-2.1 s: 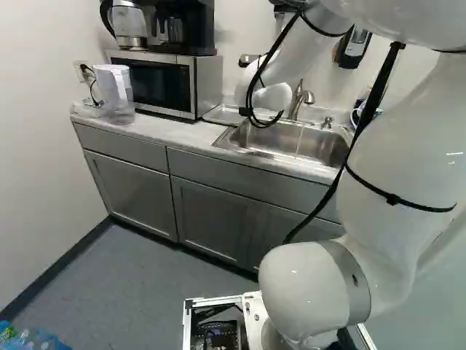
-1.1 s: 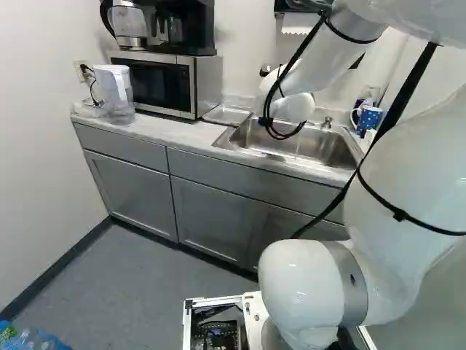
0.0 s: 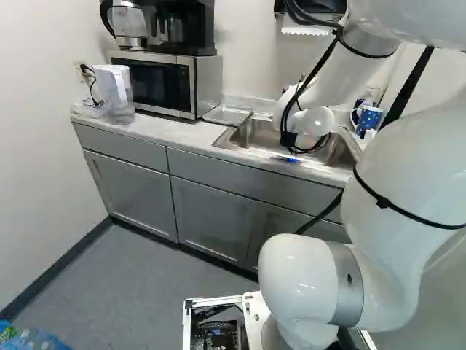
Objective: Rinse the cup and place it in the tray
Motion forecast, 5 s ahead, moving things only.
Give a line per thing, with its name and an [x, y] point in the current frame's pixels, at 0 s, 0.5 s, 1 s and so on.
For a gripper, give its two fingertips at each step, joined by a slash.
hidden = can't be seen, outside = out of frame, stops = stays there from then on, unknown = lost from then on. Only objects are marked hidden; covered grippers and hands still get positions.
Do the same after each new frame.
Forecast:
robot gripper: [282, 118]/[306, 122] [290, 121]/[314, 124] [293, 122]/[316, 125] [294, 122]/[317, 125] stops

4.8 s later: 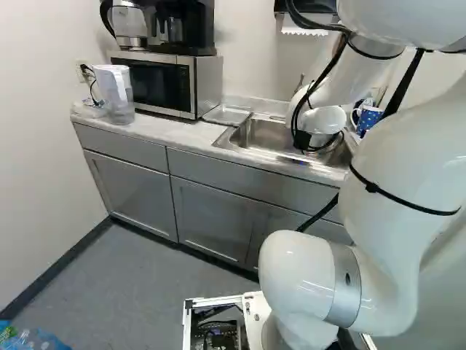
robot gripper: [297, 122]/[314, 125] [297, 122]/[314, 125] [297, 122]/[314, 125] [297, 122]/[314, 125] [297, 122]/[314, 125] [297, 122]/[314, 125] [295, 122]/[312, 125] [286, 122]/[303, 124] [275, 118]/[292, 121] [266, 111]/[282, 114] [260, 103]/[277, 106]

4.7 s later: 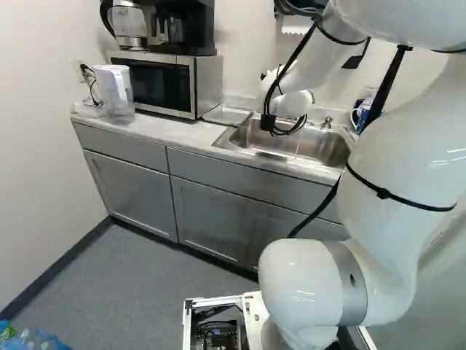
robot gripper: [262, 107]/[279, 110] [259, 101]/[276, 103] [257, 96]/[274, 98] [257, 93]/[274, 95] [258, 90]/[274, 93] [259, 88]/[274, 93] [260, 86]/[274, 94] [262, 84]/[274, 94] [265, 82]/[273, 95] [267, 81]/[272, 95] [270, 80]/[270, 96]

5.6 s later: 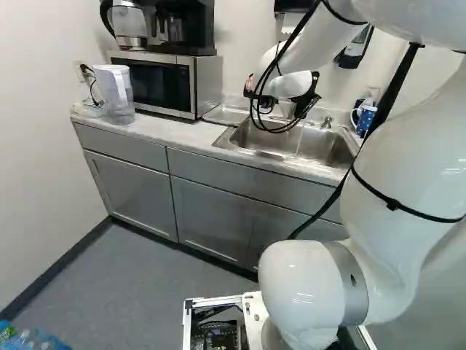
robot gripper: [270, 79]/[270, 96] [270, 79]/[270, 96] [270, 80]/[270, 96] [267, 81]/[272, 95] [265, 81]/[273, 95] [262, 83]/[274, 95] [261, 85]/[274, 94] [258, 87]/[275, 94] [258, 89]/[275, 93] [258, 90]/[275, 93] [253, 89]/[269, 91]

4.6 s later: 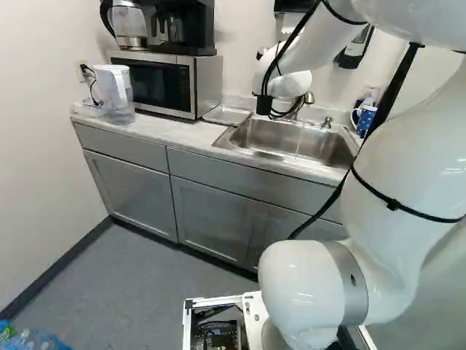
robot gripper: [258, 90]/[275, 93] [251, 89]/[268, 91] [242, 86]/[258, 88] [231, 86]/[248, 88] [226, 90]/[243, 92] [226, 96]/[242, 98] [225, 99]/[242, 102] [223, 99]/[243, 102] [223, 96]/[246, 99] [227, 92]/[251, 95] [236, 90]/[259, 93]

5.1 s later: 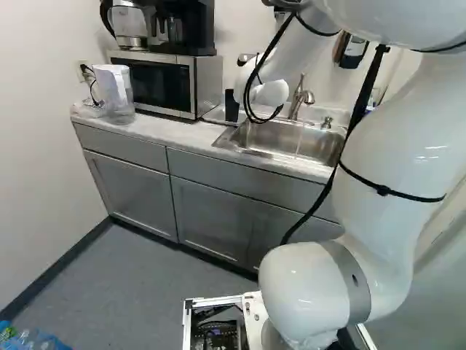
robot gripper: [238, 90]/[261, 93] [248, 87]/[272, 90] [258, 83]/[281, 86] [265, 74]/[288, 77] [270, 69]/[293, 72] [275, 63]/[297, 66] [280, 58]/[302, 61] [283, 55]/[305, 56] [284, 53]/[306, 52] stops

